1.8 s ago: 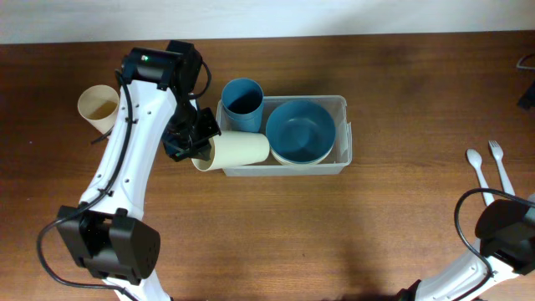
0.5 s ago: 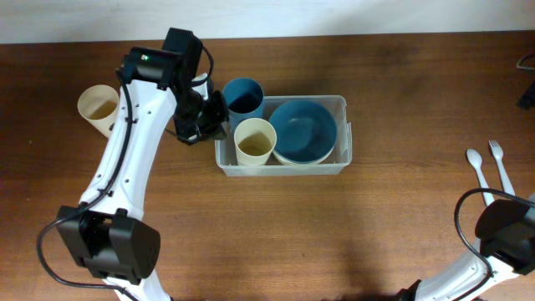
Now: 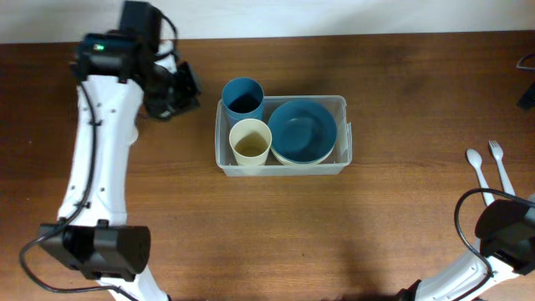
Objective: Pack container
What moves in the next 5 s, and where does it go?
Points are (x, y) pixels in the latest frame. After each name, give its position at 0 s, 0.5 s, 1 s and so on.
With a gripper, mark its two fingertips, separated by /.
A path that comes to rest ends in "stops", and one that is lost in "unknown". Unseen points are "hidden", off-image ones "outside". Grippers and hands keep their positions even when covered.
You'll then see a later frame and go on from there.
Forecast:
cream cup: (108, 115) (108, 115) (108, 115) (108, 115) (107, 115) (107, 115) (143, 92) (179, 69) (216, 47) (231, 79) (225, 112)
robot's left gripper: (193, 104)/(196, 103) (67, 115)/(106, 91) (41, 133)/(69, 103) (62, 127)/(88, 101) (72, 134)/(97, 109) (83, 124)/(89, 118) (75, 111)/(75, 111) (53, 48)/(53, 48) (186, 47)/(187, 47) (197, 68)/(198, 68) (195, 115)/(196, 115)

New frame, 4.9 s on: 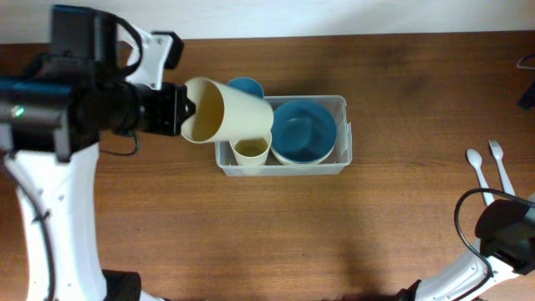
cream cup: (226, 111) (220, 115) (220, 118) (228, 121) (228, 122) (250, 131) (246, 138) (251, 138) (255, 137) stops
robot's left gripper: (192, 110)/(193, 110) (184, 116)/(185, 116) (192, 115)/(193, 115) (205, 118)/(205, 118) (201, 117)/(202, 118) (195, 116)/(212, 118) (180, 102)/(208, 104) (101, 101)/(154, 96) (29, 115)/(89, 105) stops
robot's right gripper: (528, 108)/outside (528, 108)/outside (528, 108)/outside (528, 108)/outside (528, 108)/outside (528, 108)/outside (528, 108)/outside (528, 108)/outside (528, 108)/outside (533, 99)/outside (533, 96)/outside

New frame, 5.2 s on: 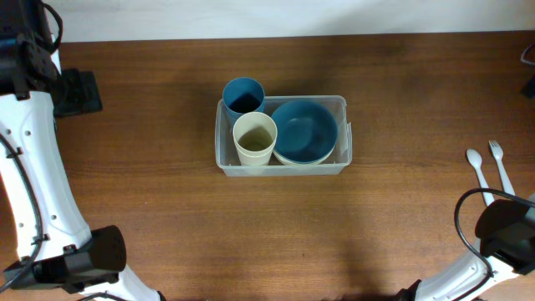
robot's right gripper: (531, 93)/outside (500, 113)/outside (489, 126)/outside (468, 168)/(507, 168) (478, 175)/(517, 176) (473, 177)/(509, 178) (454, 172)/(488, 170) (452, 173)/(486, 172) (455, 173)/(491, 173) (456, 175)/(492, 175) (459, 180)/(491, 180)

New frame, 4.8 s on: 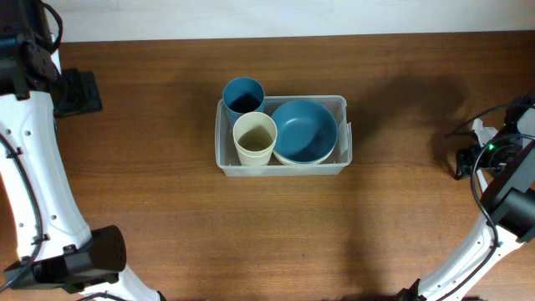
white plastic spoon: (481, 176) (481, 176) (481, 176) (479, 167) (456, 138) (405, 98) (363, 92) (351, 93) (354, 110) (352, 123) (346, 132)
robot's right gripper: (457, 179)/(493, 179) (466, 181)/(487, 181) (476, 182)/(480, 182) (477, 182)/(477, 182) (473, 127)/(473, 127) (406, 90)/(406, 90) (357, 92)/(357, 92) (346, 94)/(346, 94) (352, 110)/(352, 110) (349, 122)/(350, 122) (342, 126)/(345, 127)

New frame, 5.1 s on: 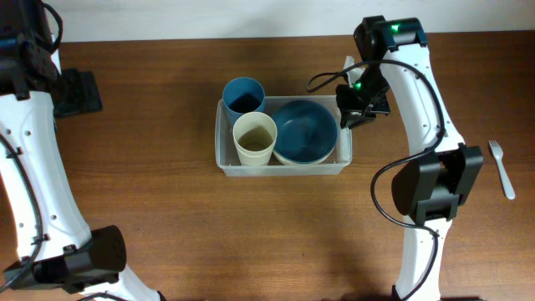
white plastic spoon: (344, 134) (333, 145) stops
robot's right gripper: (342, 126)/(345, 127) (339, 126)/(362, 126) (420, 86)/(462, 98) (528, 136)/outside (501, 194)/outside (514, 182)/outside (509, 166)/outside (485, 158)/(524, 159) (480, 168)/(517, 170) (482, 170)/(520, 171) (478, 175)/(515, 177)

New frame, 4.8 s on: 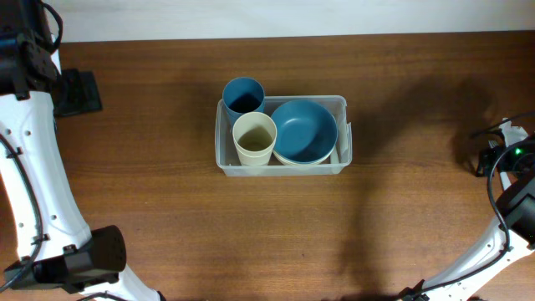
white plastic fork: (502, 169) (501, 169) (501, 169) (497, 165) (451, 131) stops
robot's right gripper: (478, 175)/(515, 177) (480, 174)/(514, 175) (497, 174)/(504, 174) (504, 170)/(505, 170) (474, 83)/(476, 83) (457, 94)/(467, 96) (454, 121)/(467, 125) (448, 121)/(461, 127) (440, 122)/(455, 128) (436, 126)/(451, 133) (438, 128)/(448, 133)

